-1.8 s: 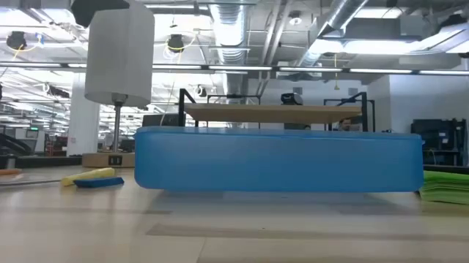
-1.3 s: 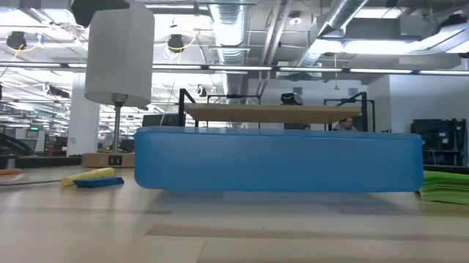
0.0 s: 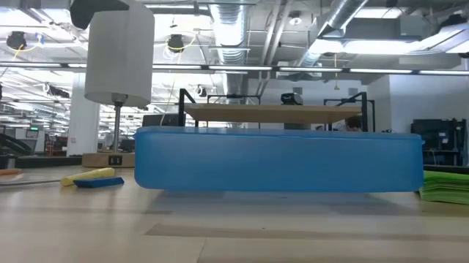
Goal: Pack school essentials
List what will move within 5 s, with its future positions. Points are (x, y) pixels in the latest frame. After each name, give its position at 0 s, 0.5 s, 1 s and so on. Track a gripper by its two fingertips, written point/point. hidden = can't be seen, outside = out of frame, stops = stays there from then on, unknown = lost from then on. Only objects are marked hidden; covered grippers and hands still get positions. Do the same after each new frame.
robot's left gripper: (130, 8)/outside (130, 8)/outside (130, 9)/outside (130, 9)/outside (130, 9)/outside outside (110, 9)/outside (49, 56)/(61, 46) outside/(12, 116) outside outside

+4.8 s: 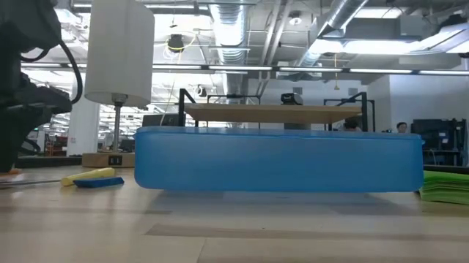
orange pencil: (0, 174) (0, 174) (2, 168) (17, 145) (82, 93) (190, 84) (249, 106) hidden hidden hidden hidden
robot's left gripper: outside outside outside (15, 151)/(15, 151) (109, 91)/(109, 91) (227, 69)/(227, 69) (270, 101)/(270, 101) (269, 125)/(270, 120) (272, 46)/(276, 28) outside outside

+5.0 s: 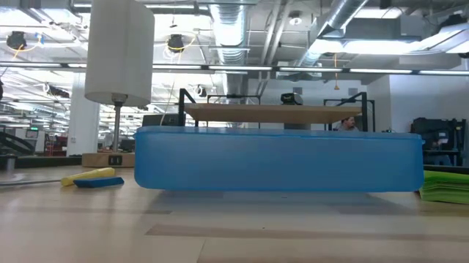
robot's right gripper: outside outside (361, 17)/(366, 26) (384, 59)/(390, 68) (394, 100)/(400, 110) (420, 151)/(427, 159) (430, 176)/(439, 183) (428, 189)/(435, 191) (433, 190)/(437, 191) (424, 174)/(427, 176) (394, 155)/(396, 156)

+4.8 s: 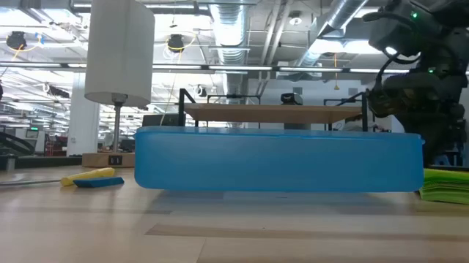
yellow pen: hidden hidden hidden hidden hidden hidden hidden (412, 159) (360, 128) (296, 89) (277, 96)
robot's right gripper: (412, 168)/(414, 170) (378, 148)/(378, 148) (373, 129)/(377, 142) (392, 163)/(389, 174) (389, 193)/(390, 195) (403, 191)/(403, 191) (418, 186)/(417, 186) (418, 162)/(418, 162) (395, 139)/(396, 140) (303, 79)/(303, 81) (306, 127)/(305, 129)

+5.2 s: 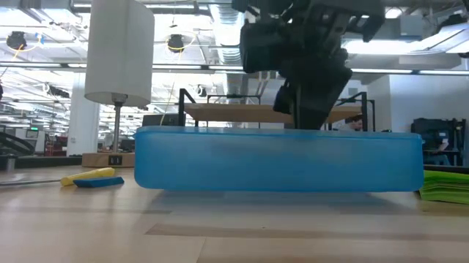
robot's right gripper: (305, 143)/(303, 146) (290, 97)/(289, 108) (315, 81)/(319, 87) (363, 112)/(369, 117) (378, 125)/(384, 129) (377, 130)/(386, 134) (385, 156)/(396, 158) (393, 167)/(405, 169) (391, 182)/(402, 183) (397, 184)/(400, 184) (383, 172)/(384, 172)

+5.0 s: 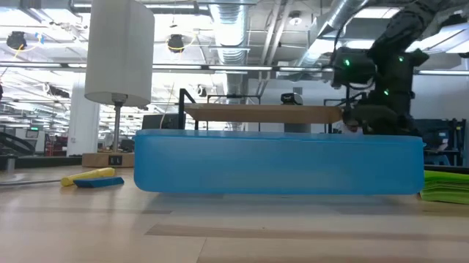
robot's right gripper: (383, 172)/(384, 172) (370, 161)/(371, 162) (358, 157)/(361, 162) (335, 178)/(340, 180) (327, 155)/(334, 157) (347, 171)/(352, 172) (346, 173)/(351, 174) (355, 181)/(359, 182) (357, 183)/(360, 183) (348, 177)/(349, 177) (337, 167)/(337, 167)

